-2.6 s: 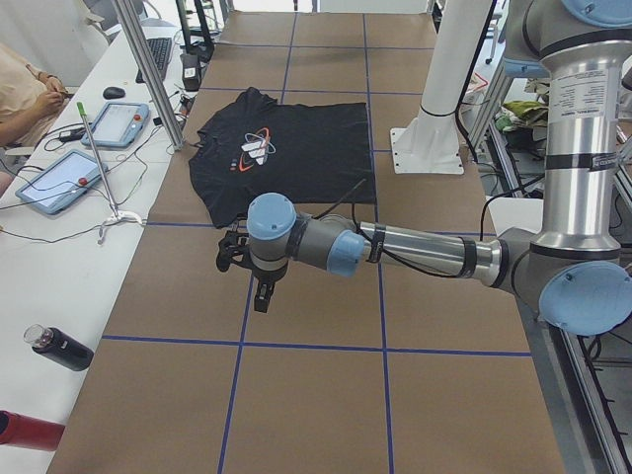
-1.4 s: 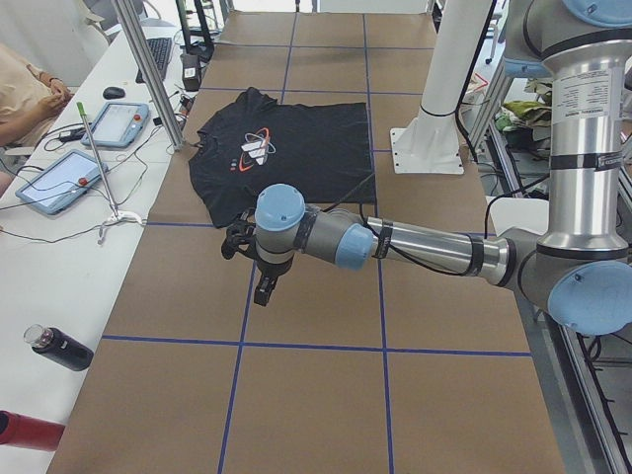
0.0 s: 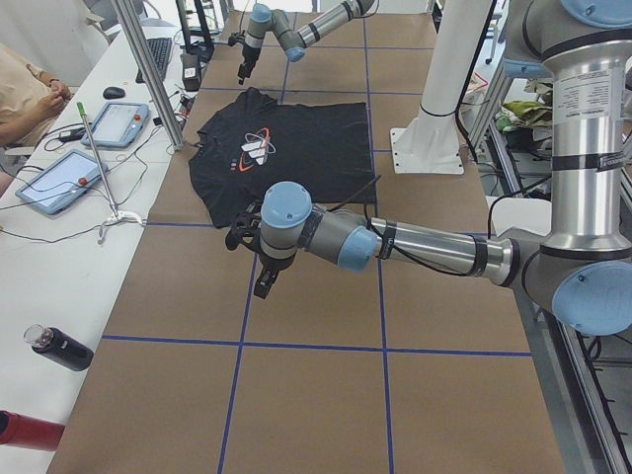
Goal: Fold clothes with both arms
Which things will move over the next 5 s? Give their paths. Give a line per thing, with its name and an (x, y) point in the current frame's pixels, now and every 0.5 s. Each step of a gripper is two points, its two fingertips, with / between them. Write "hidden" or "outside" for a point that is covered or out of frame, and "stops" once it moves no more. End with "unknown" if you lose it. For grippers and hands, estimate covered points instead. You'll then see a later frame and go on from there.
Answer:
robot's left gripper: (264, 291)/(280, 261) (264, 289)/(280, 259) (265, 286)/(282, 256) (266, 286)/(282, 255) (266, 286)/(282, 256) (266, 287)/(282, 257) (264, 286)/(281, 256) (258, 268)/(275, 240) (232, 229)/(245, 203) (221, 228)/(232, 205) (219, 231)/(226, 207)
robot's right gripper: (243, 85)/(250, 78) (243, 89)/(250, 83) (249, 90)/(255, 84) (251, 91)/(256, 86) (251, 89)/(251, 89) (254, 90)/(254, 90) (255, 105)/(255, 105) (251, 115)/(251, 115) (250, 120)/(259, 116) (266, 110)/(276, 105) (269, 106)/(279, 103)

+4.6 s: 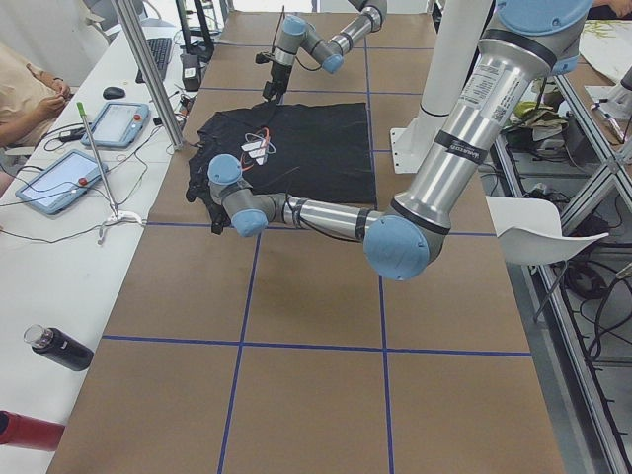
robot's left gripper: (221, 229)/(231, 205) (219, 230)/(226, 206) (219, 226)/(224, 208) (218, 227)/(222, 215) (218, 229)/(221, 218) (220, 227)/(222, 218) (216, 210)/(216, 210) (222, 176)/(222, 176) (229, 153)/(229, 153) (231, 151)/(231, 150) (236, 151)/(235, 139)

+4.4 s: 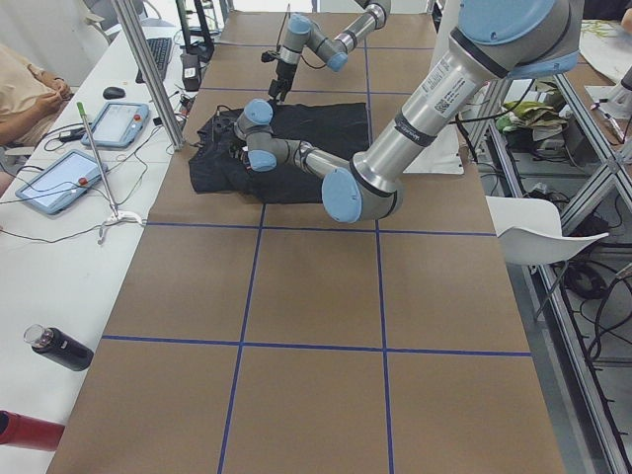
robot's left gripper: (230, 150)/(230, 150) (234, 152)/(233, 142) (251, 145)/(251, 128) (265, 142)/(266, 122) (267, 139)/(268, 118) (268, 140)/(269, 118) (268, 141)/(269, 120) (266, 141)/(267, 120) (266, 141)/(267, 120) (266, 142)/(267, 120) (276, 145)/(275, 122)
robot's right gripper: (273, 106)/(283, 102) (273, 106)/(283, 102) (293, 104)/(302, 100) (329, 101)/(340, 97) (351, 107)/(361, 103) (357, 106)/(367, 102) (361, 106)/(369, 103) (362, 105)/(369, 103) (365, 105)/(368, 104) stops

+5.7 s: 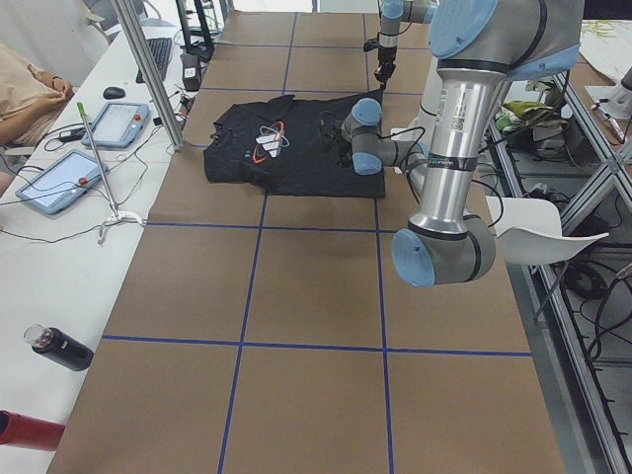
black printed T-shirt: (299, 145) (299, 145) (299, 145) (299, 145) (299, 145) (299, 145) (299, 145) (300, 144) (296, 143) (290, 142) (282, 141)
robot's left gripper: (340, 163)/(334, 141) (376, 188)/(367, 168) (384, 199)/(375, 181) (384, 200)/(376, 185) (385, 199)/(377, 185) (387, 199)/(379, 186) (385, 195)/(382, 191) (386, 187)/(386, 187) (394, 166)/(394, 166) (364, 140)/(363, 140) (311, 144)/(311, 144)
robot's right gripper: (384, 90)/(384, 90) (386, 88)/(386, 88) (386, 88)/(386, 88) (386, 88)/(386, 88) (385, 88)/(385, 88) (385, 88)/(385, 88) (385, 88)/(385, 88) (385, 88)/(385, 88) (385, 81)/(385, 81) (362, 73)/(362, 73) (319, 64)/(319, 64)

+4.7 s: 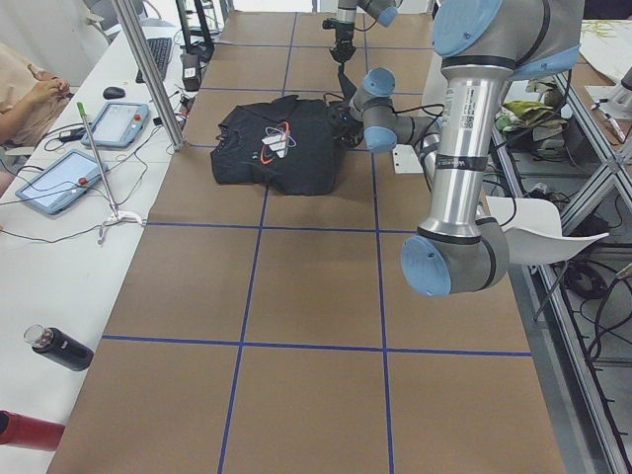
black printed T-shirt: (287, 141) (279, 142) (271, 142) (263, 142) stops
robot's left gripper: (342, 139)/(342, 138) (295, 149)/(295, 148) (266, 152)/(266, 152) (239, 160)/(239, 159) (230, 174)/(230, 173) (224, 181)/(224, 176) (222, 181)/(220, 167) (222, 177)/(220, 164) stops
robot's right gripper: (344, 72)/(344, 72) (307, 58)/(307, 58) (284, 56)/(284, 56) (264, 63)/(264, 63) (257, 77)/(257, 77) (253, 84)/(256, 83) (250, 85)/(260, 80) (277, 86)/(289, 83) (290, 98)/(302, 96) (295, 103)/(305, 101) (303, 99)/(303, 99)

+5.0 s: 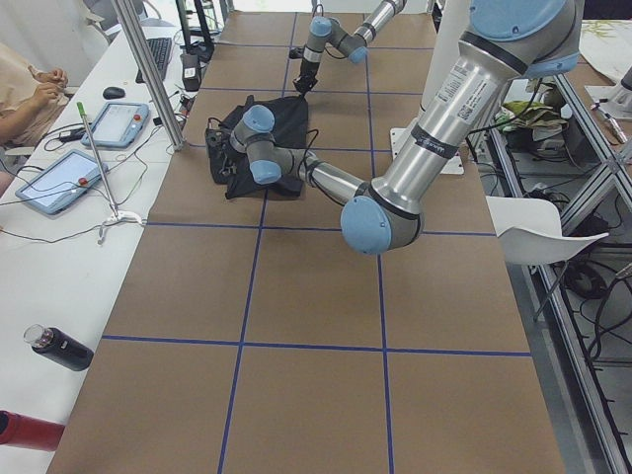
black printed T-shirt: (264, 146) (290, 138) (317, 130) (324, 127) (324, 127) (324, 127) (322, 128) (320, 129) (313, 132) (296, 138) (279, 144)
robot's left gripper: (223, 173)/(221, 159) (223, 171)/(222, 157) (227, 164)/(225, 150) (238, 159)/(237, 145) (282, 168)/(280, 154) (307, 180)/(304, 169) (308, 178)/(307, 171) (306, 172)/(306, 172) (279, 169)/(279, 169) (230, 164)/(230, 164) (208, 160)/(208, 160)
robot's right gripper: (302, 100)/(303, 100) (318, 88)/(318, 88) (373, 97)/(374, 97) (401, 101)/(406, 96) (377, 93)/(387, 87) (369, 92)/(380, 87) (367, 91)/(378, 86) (366, 91)/(378, 86) (363, 88)/(375, 84) (356, 81)/(369, 77) (348, 80)/(361, 77)

